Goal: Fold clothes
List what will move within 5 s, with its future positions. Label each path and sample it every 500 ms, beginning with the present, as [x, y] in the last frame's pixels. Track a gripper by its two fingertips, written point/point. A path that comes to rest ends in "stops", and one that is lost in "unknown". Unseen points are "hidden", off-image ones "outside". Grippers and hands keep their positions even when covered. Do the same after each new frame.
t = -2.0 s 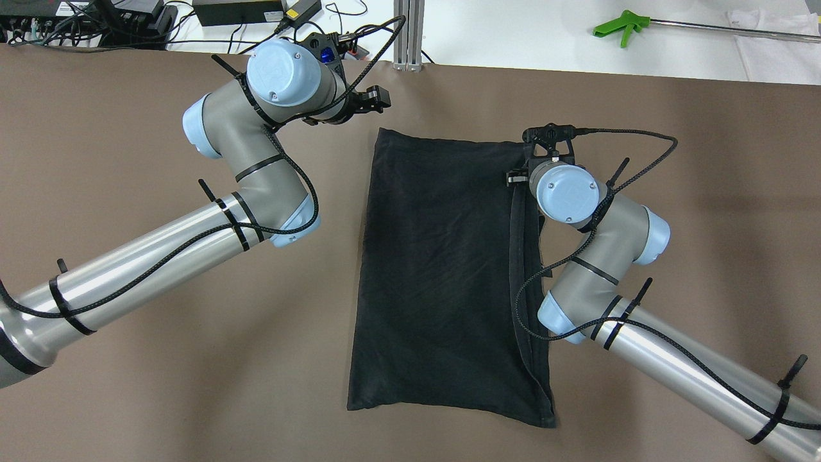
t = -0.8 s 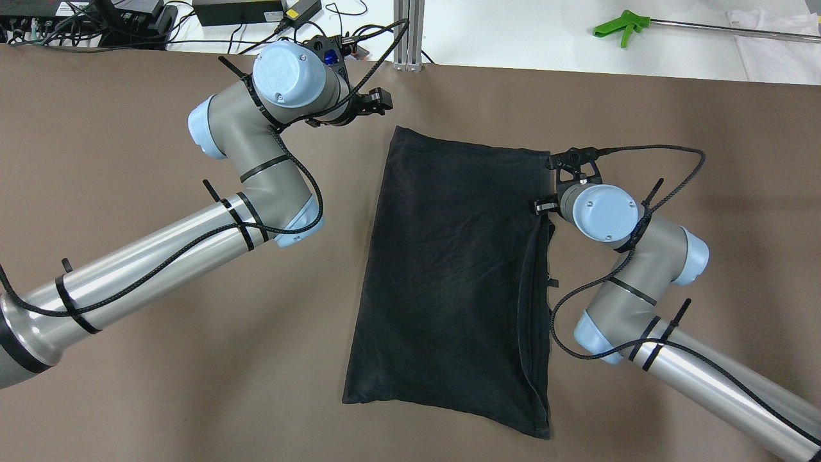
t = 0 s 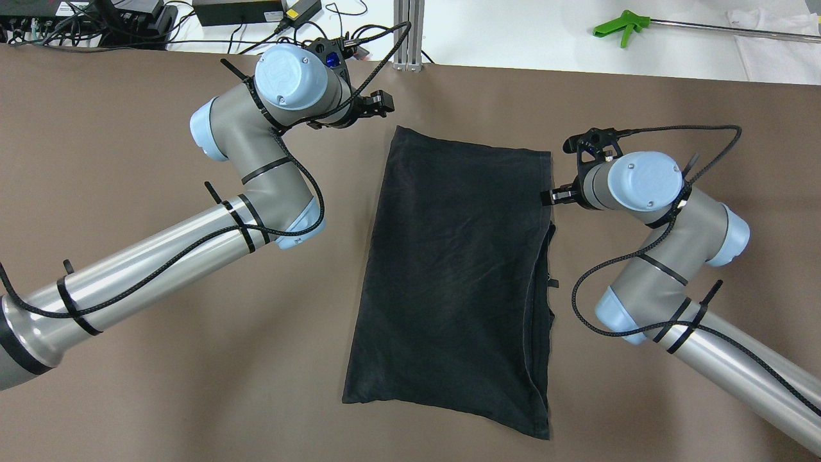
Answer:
robot's left gripper: [341, 122]/[383, 113] [341, 121]/[383, 111] [342, 116]/[385, 106] [347, 113]/[390, 102] stops
robot's right gripper: [550, 195]/[592, 187] [513, 187]/[554, 190] [477, 229]/[516, 236] [493, 264]/[531, 269] [505, 270]/[542, 274] [495, 257]/[532, 269] [484, 301]/[518, 321] [501, 332]/[535, 350] [495, 333]/[530, 351] [506, 338]/[541, 357] [509, 372]/[545, 390]

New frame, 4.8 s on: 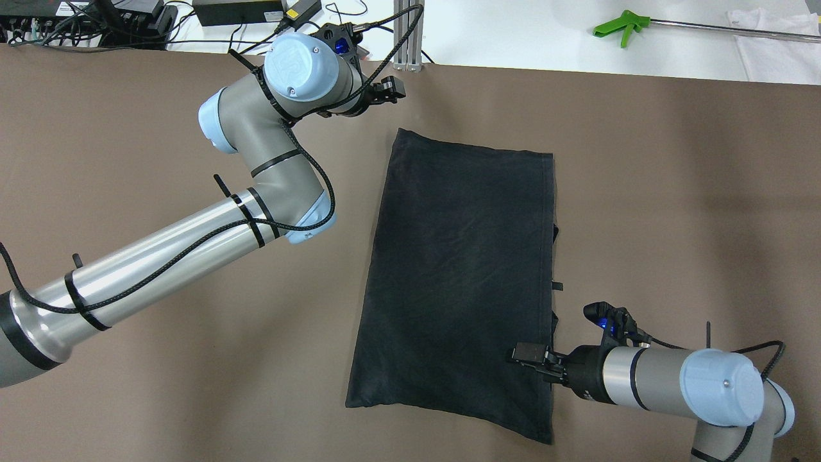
black garment: [460, 284] [460, 284] [460, 284] [459, 282] [456, 277] [452, 272] [450, 269] stops
robot's left gripper: [351, 110]/[393, 99] [353, 113]/[396, 102] [353, 113]/[395, 102] [350, 111]/[393, 100] [350, 110]/[393, 99] [350, 110]/[393, 100] [351, 110]/[394, 99] [379, 151]/[422, 135] [354, 224]/[398, 207] [333, 296]/[376, 280] [317, 332]/[360, 318]
robot's right gripper: [509, 355]/[544, 373] [506, 385]/[543, 401] [497, 395]/[533, 410] [475, 388]/[512, 404] [463, 381]/[498, 397] [472, 383]/[474, 384] [470, 376]/[472, 377] [464, 364]/[466, 365] stops

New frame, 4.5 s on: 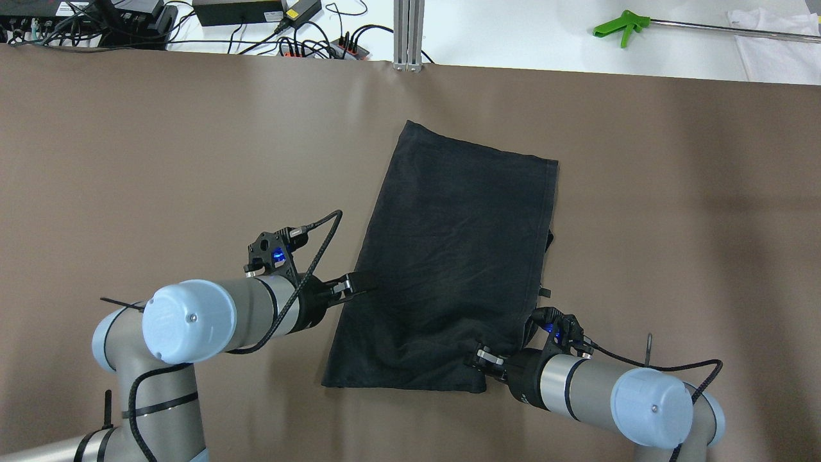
black garment: [449, 266] [449, 266] [450, 266] [450, 266] [450, 266] [450, 266] [450, 266] [448, 287] [452, 305] [456, 313] [459, 288]
robot's left gripper: [332, 299]/[375, 282] [317, 333]/[359, 320] [317, 359]/[359, 347] [317, 364]/[359, 354] [320, 373]/[362, 364] [326, 376]/[361, 368] [349, 370]/[352, 369] [350, 360]/[352, 360] [330, 377]/[332, 376] [351, 345]/[353, 344] [391, 266]/[392, 266]
robot's right gripper: [467, 359]/[469, 361] [467, 358]/[469, 360] [467, 357]/[469, 359] [467, 357]/[469, 359] [468, 356]/[470, 358] [467, 356]/[469, 358] [466, 357]/[468, 358] [458, 382]/[460, 383] [468, 443]/[471, 444] [457, 403]/[459, 404] [474, 327]/[476, 328]

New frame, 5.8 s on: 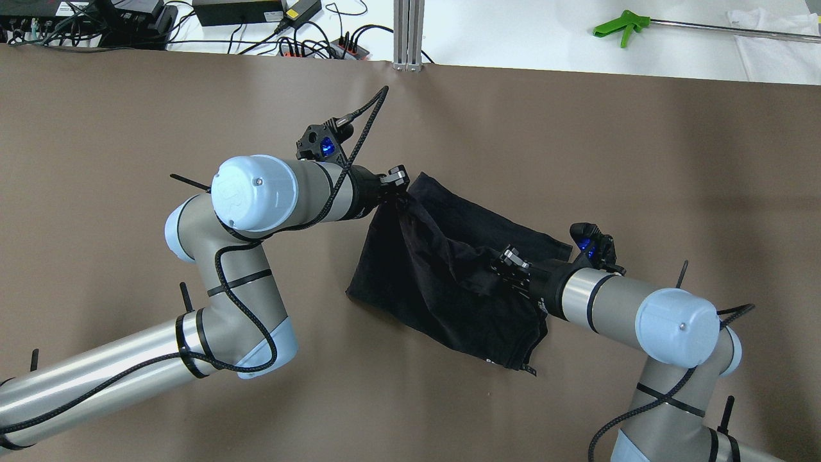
black garment: [458, 276] [461, 269] [464, 263] [465, 262] stops
robot's left gripper: [401, 192]/[402, 191] [410, 190]/[411, 189] [415, 188]/[417, 187] [398, 195]/[426, 180] [384, 186]/[423, 166] [365, 176]/[404, 157] stops
robot's right gripper: [487, 263]/[489, 265] [498, 238]/[500, 240] [505, 238]/[507, 240] [503, 232]/[513, 248] [487, 226]/[510, 261] [480, 236]/[511, 265] [505, 233]/[545, 246] [518, 221]/[560, 227] [533, 194]/[572, 198] [528, 191]/[565, 196] [535, 200]/[573, 205]

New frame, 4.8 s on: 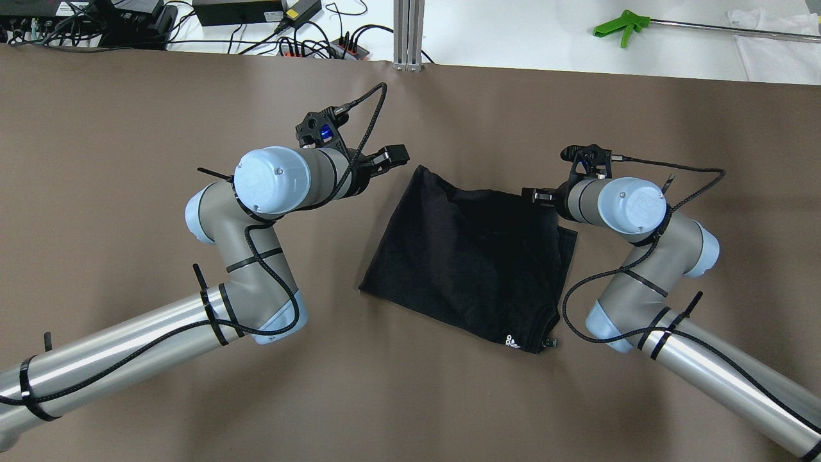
black garment: [471, 261] [471, 261] [471, 261] [471, 261] [471, 261] [471, 261] [471, 261] [471, 261] [471, 261] [479, 258] [498, 251]
robot's right gripper: [528, 195]/[566, 200] [538, 202]/[576, 207] [548, 194]/[586, 200] [549, 195]/[587, 201] [547, 200]/[584, 205] [543, 205]/[579, 210] [546, 206]/[568, 209] [549, 209]/[555, 210] [550, 208]/[551, 208] [565, 205]/[565, 205] [590, 201]/[590, 201]

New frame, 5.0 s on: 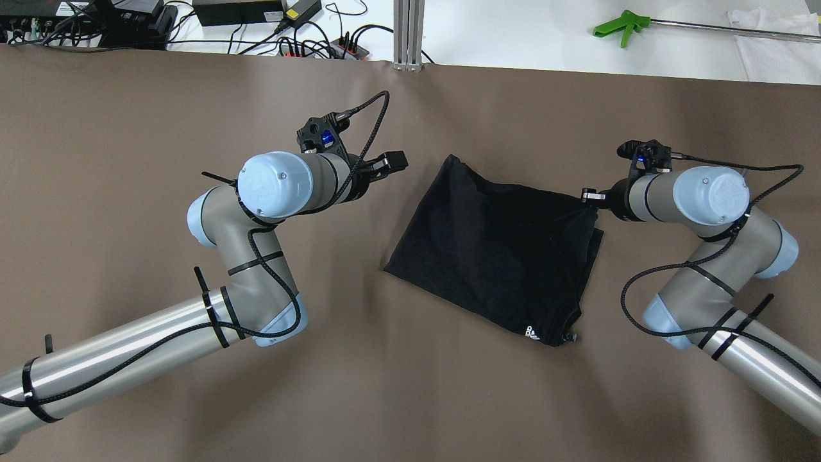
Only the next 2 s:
robot's left gripper: [363, 182]/[401, 165] [362, 178]/[401, 162] [297, 144]/[337, 133] [131, 131]/[174, 135] outside/[5, 147]
robot's right gripper: [589, 201]/[590, 201] [602, 200]/[616, 203] [680, 172]/[725, 169] outside outside

